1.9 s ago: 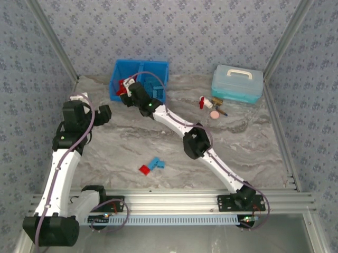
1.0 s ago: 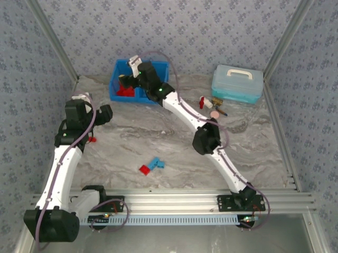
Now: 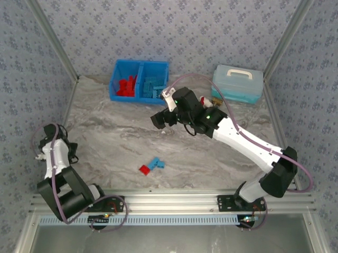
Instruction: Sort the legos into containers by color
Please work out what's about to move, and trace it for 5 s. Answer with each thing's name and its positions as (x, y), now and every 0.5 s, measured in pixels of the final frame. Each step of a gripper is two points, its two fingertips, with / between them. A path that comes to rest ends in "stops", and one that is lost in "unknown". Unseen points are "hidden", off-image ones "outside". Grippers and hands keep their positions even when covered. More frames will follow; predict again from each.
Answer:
robot's left gripper: (66, 173)/(71, 154) (65, 176)/(69, 158) (64, 172)/(66, 163) (74, 152)/(76, 144) (121, 77)/(127, 73) (118, 83)/(126, 78) (118, 87)/(133, 81) (142, 151)/(155, 157) (149, 161)/(155, 164) (151, 155)/(155, 157) (147, 87)/(151, 87)
robot's right gripper: (154, 116)/(172, 105) (151, 123)/(168, 111) (152, 125)/(169, 112) (152, 125)/(169, 112) (156, 123)/(175, 113) (164, 124)/(184, 114) (164, 125)/(184, 116) (179, 119)/(199, 115) (182, 121)/(202, 119) stops

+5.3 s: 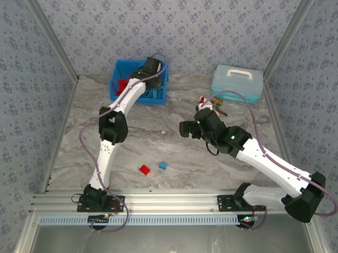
small blue lego brick: (163, 166) hidden hidden hidden hidden hidden hidden (145, 94) stops
robot's left gripper: (152, 82)/(156, 82) (148, 78)/(157, 79) (125, 88)/(139, 90) (117, 119)/(133, 119) (112, 117)/(131, 117) (108, 127)/(127, 125) (114, 141)/(132, 136) (129, 166)/(148, 167) (137, 168)/(153, 173) (142, 168)/(150, 170) (131, 137)/(139, 136)
robot's right gripper: (184, 125)/(204, 124) (170, 149)/(189, 140) (157, 170)/(167, 157) (160, 165)/(162, 163) (146, 125)/(149, 122) (141, 88)/(143, 87) (144, 87)/(152, 83) (152, 84)/(167, 78) (170, 110)/(188, 102) (169, 107)/(187, 100) (171, 106)/(190, 100)

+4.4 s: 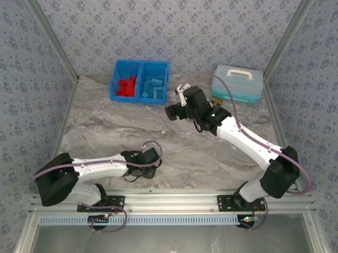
robot's left gripper: (142, 168)/(151, 171) (135, 148)/(143, 148) (121, 92)/(129, 91) (123, 88)/(133, 85) (122, 111)/(139, 109) (125, 110)/(137, 109) (127, 112)/(135, 111) (123, 92)/(131, 91) (120, 83)/(132, 81) (106, 87)/(125, 83) (90, 134)/(110, 130)
robot's right gripper: (169, 108)/(187, 101) (170, 107)/(188, 100) (174, 105)/(193, 99) (182, 110)/(202, 105) (180, 117)/(199, 112) (182, 117)/(201, 112) (181, 117)/(201, 112) (181, 118)/(200, 113) (187, 118)/(208, 113) (216, 124)/(238, 126) (234, 130)/(253, 134)

